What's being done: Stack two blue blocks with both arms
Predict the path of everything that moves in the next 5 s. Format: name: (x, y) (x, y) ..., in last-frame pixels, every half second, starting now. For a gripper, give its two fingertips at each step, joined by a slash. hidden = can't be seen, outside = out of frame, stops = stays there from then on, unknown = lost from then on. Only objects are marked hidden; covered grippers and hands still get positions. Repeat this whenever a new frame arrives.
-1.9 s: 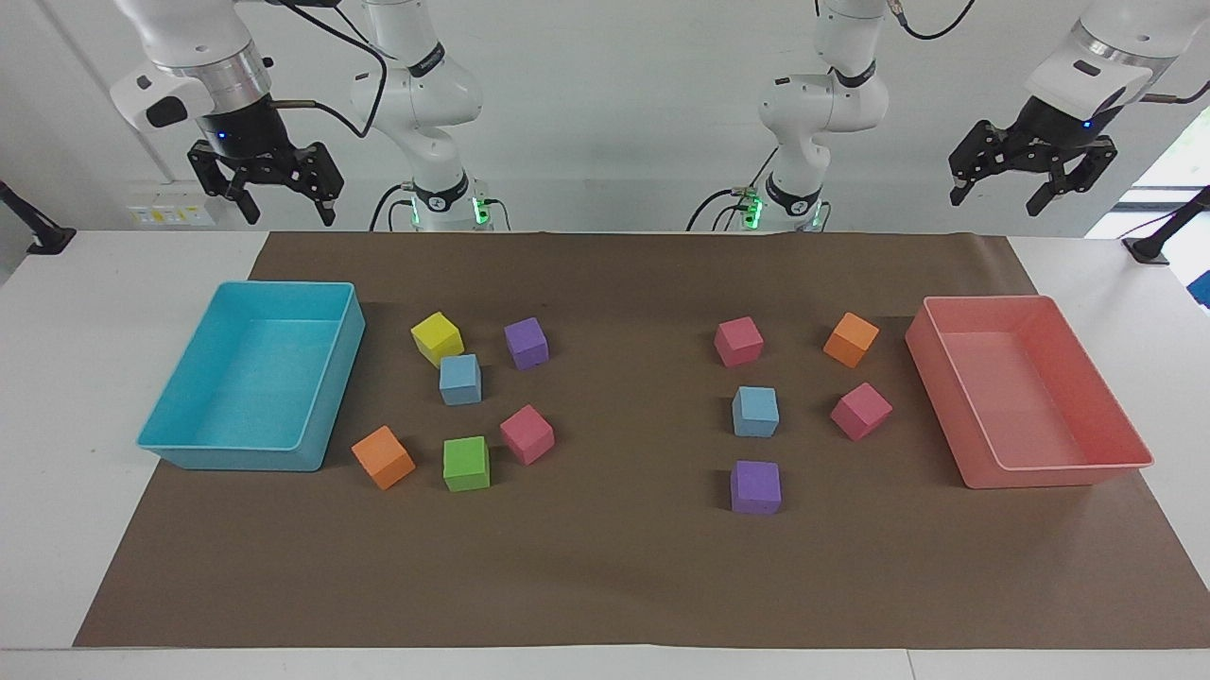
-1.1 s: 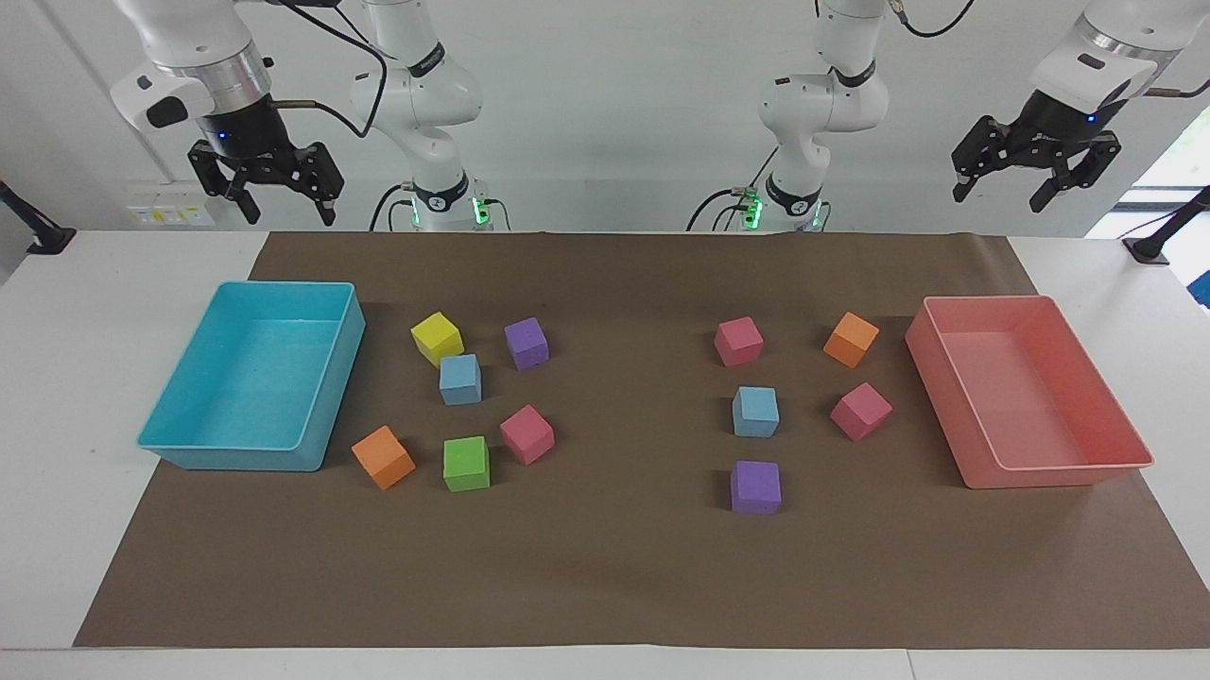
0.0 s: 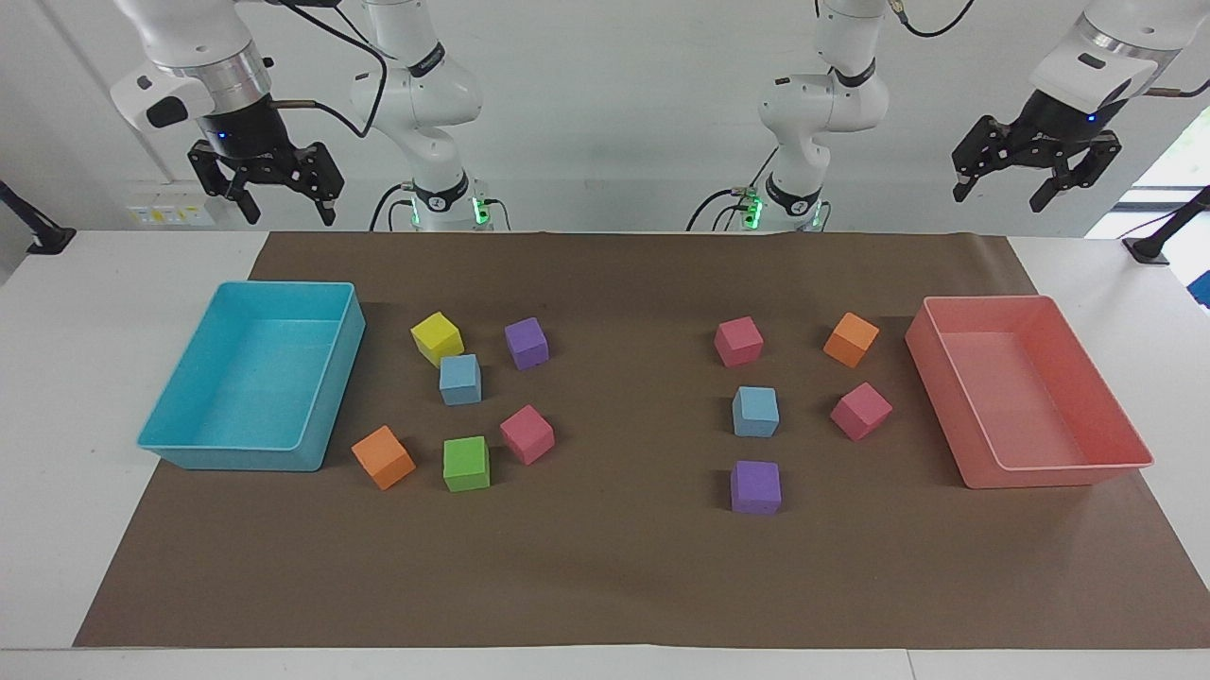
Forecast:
robot's right gripper: (257, 218)/(327, 220) (257, 218)/(327, 220) (257, 218)/(327, 220) (257, 218)/(327, 220) (260, 219)/(330, 221) (320, 262)/(387, 263) (380, 339)/(440, 340) (419, 377)/(472, 379) (430, 385)/(482, 386) stops

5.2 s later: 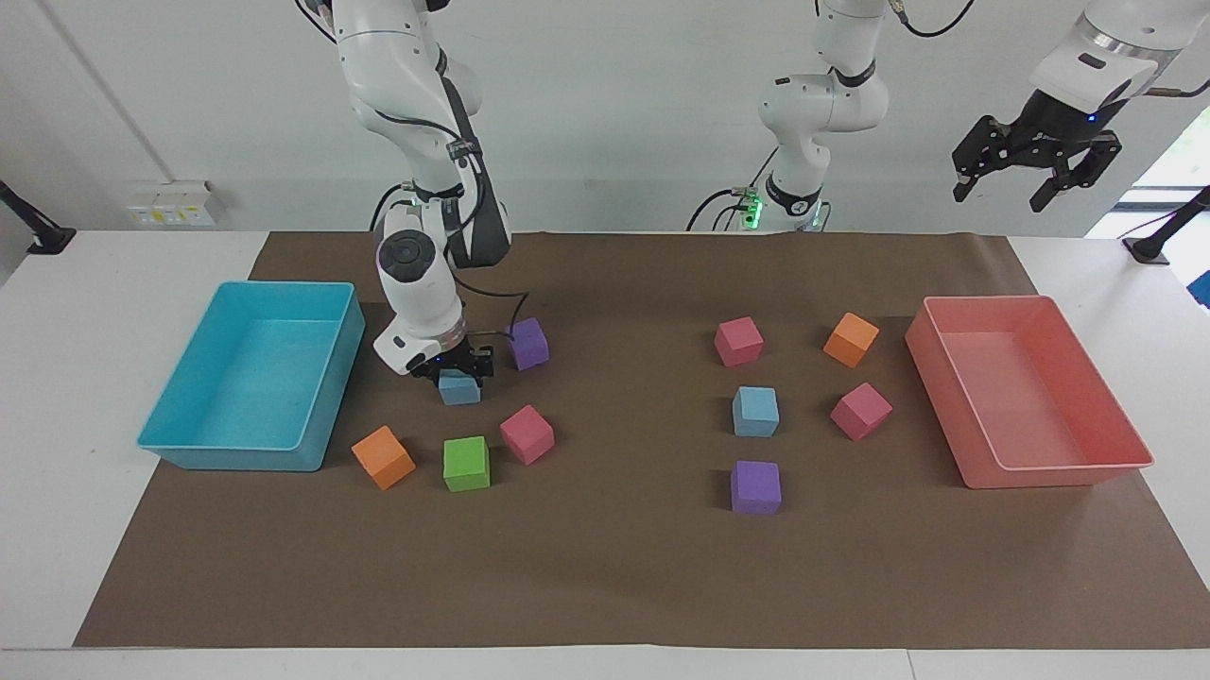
blue block: (459, 380) (458, 383) (446, 367) (456, 352) (546, 359) (618, 372) (644, 389) (637, 389) stops
robot's right gripper: (438, 384)/(479, 384) (443, 388)/(475, 388) (433, 369)/(467, 369) (441, 354)/(475, 354) (527, 360)/(561, 362) (603, 373)/(635, 378) (627, 390)/(659, 394) (620, 392)/(651, 394) (620, 393)/(650, 393) (619, 395)/(649, 395) (611, 390)/(662, 391)

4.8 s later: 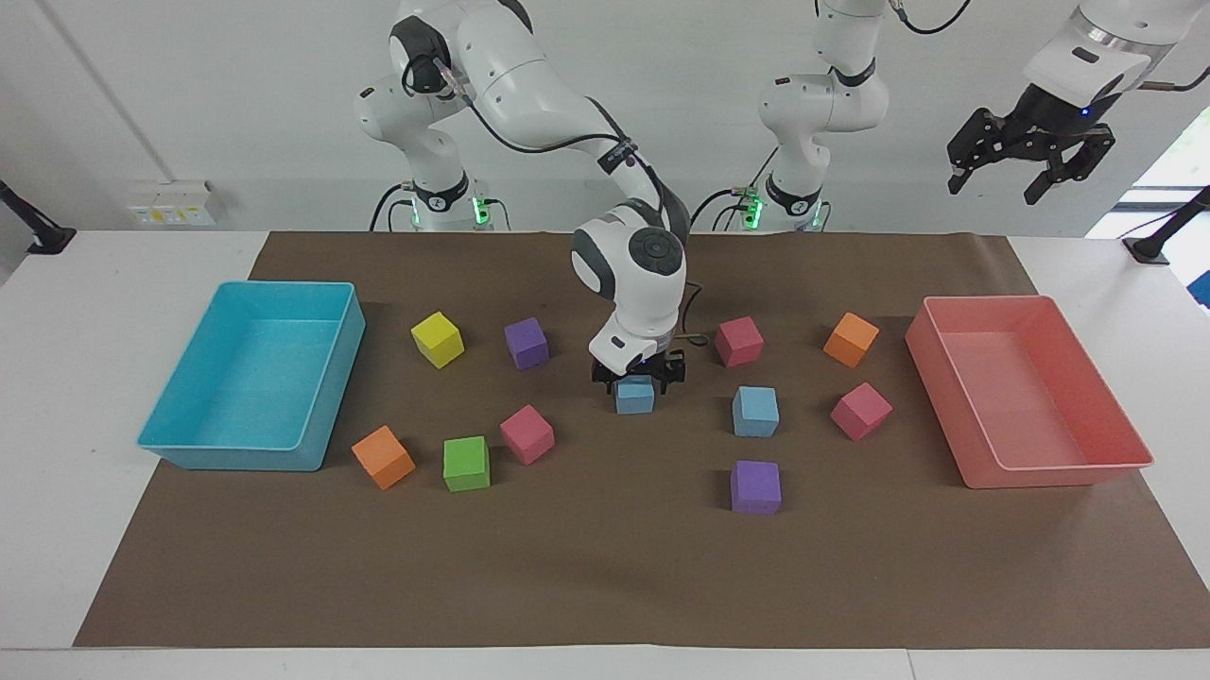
robot's left gripper: (959, 188)/(1030, 197) (948, 191)/(1020, 199) (883, 242)/(952, 250) (824, 297)/(888, 304) (774, 360)/(833, 364) (744, 402)/(800, 402) (737, 412)/(791, 412) (735, 415)/(787, 415) stops
robot's right gripper: (610, 392)/(659, 392) (593, 392)/(647, 393) (501, 392)/(562, 396) (438, 354)/(503, 358) (417, 345)/(480, 339) (493, 357)/(544, 345) (552, 363)/(562, 360) (570, 374)/(570, 374) (589, 379)/(589, 379) stops

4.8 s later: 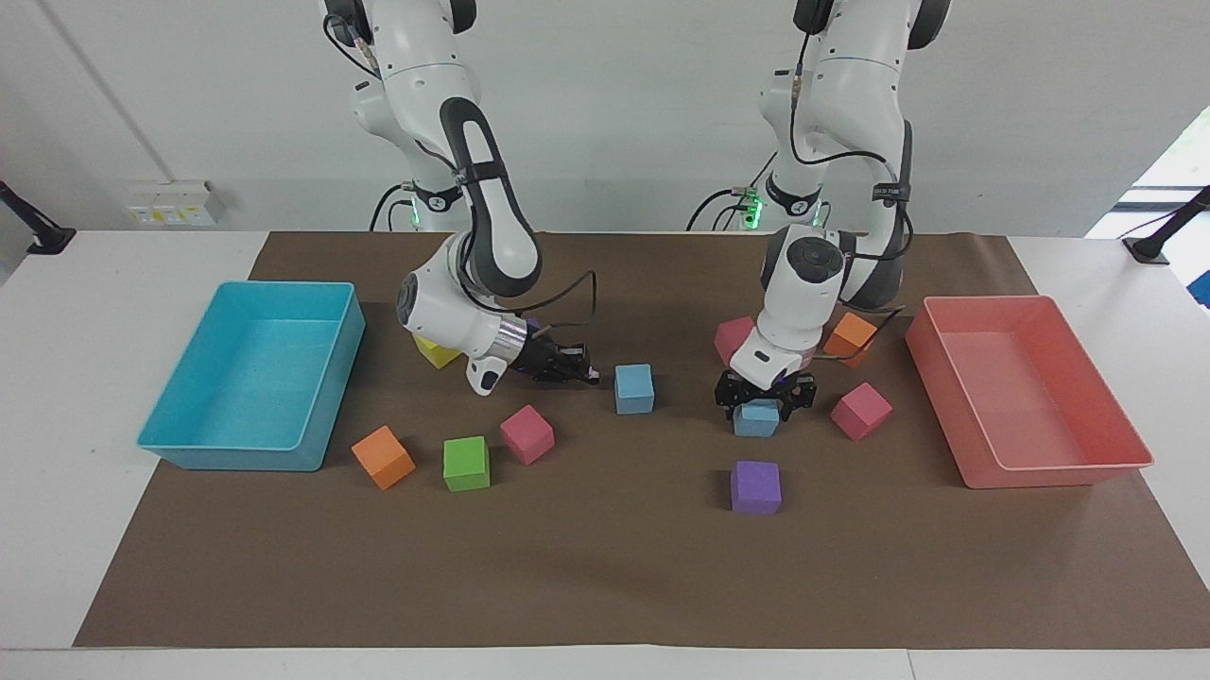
blue block: (754, 412) (758, 412) (758, 414) (728, 389) (691, 380) (656, 372) (643, 370) stops
robot's left gripper: (731, 419)/(782, 420) (736, 421)/(774, 422) (740, 423)/(772, 424) (708, 397)/(743, 397) (660, 383)/(694, 381) (635, 382)/(669, 380) (624, 381)/(657, 378) stops

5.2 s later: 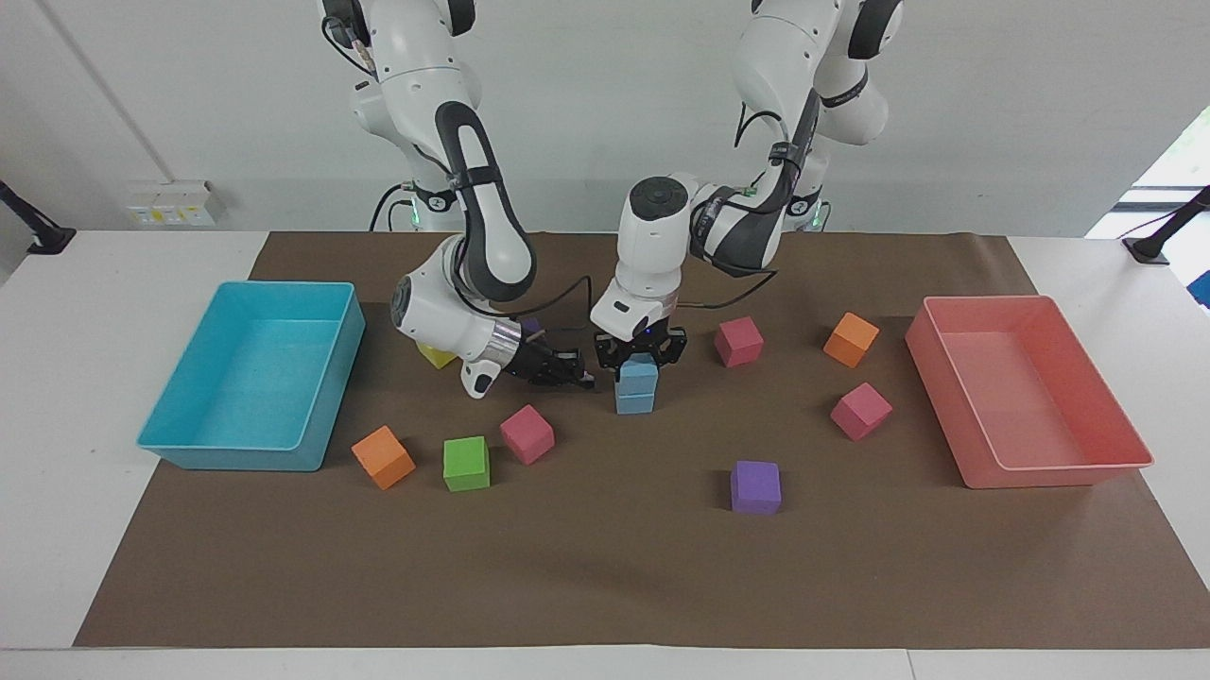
robot's left gripper: (619, 380)/(651, 378) (619, 381)/(652, 378) (620, 381)/(652, 379) (617, 381)/(654, 379) (610, 379)/(662, 375) (628, 351)/(683, 346) (710, 333)/(768, 330) (797, 315)/(859, 317) (867, 273)/(932, 282) (911, 222)/(981, 234) (928, 213)/(1001, 225)
robot's right gripper: (591, 385)/(591, 385) (591, 385)/(591, 385) (591, 385)/(591, 385) (591, 385)/(592, 385) (591, 385)/(592, 385) (591, 385)/(592, 385) (587, 389)/(588, 389) (565, 390)/(583, 385) (521, 386)/(565, 377) (452, 389)/(506, 380) (370, 374)/(430, 370)

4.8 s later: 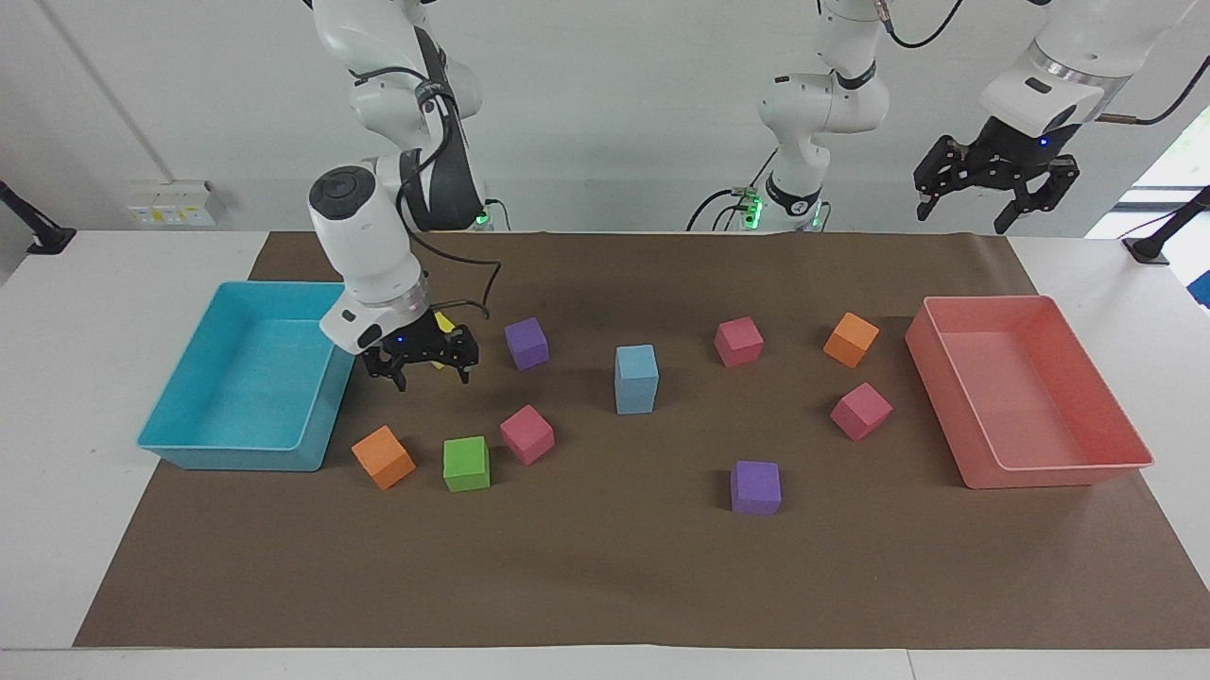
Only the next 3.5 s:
robot's right gripper: (404, 387)/(461, 380) (327, 350)/(390, 348) (283, 296)/(349, 297) (233, 261)/(305, 264) (256, 245)/(326, 245) (262, 232)/(331, 231) stops

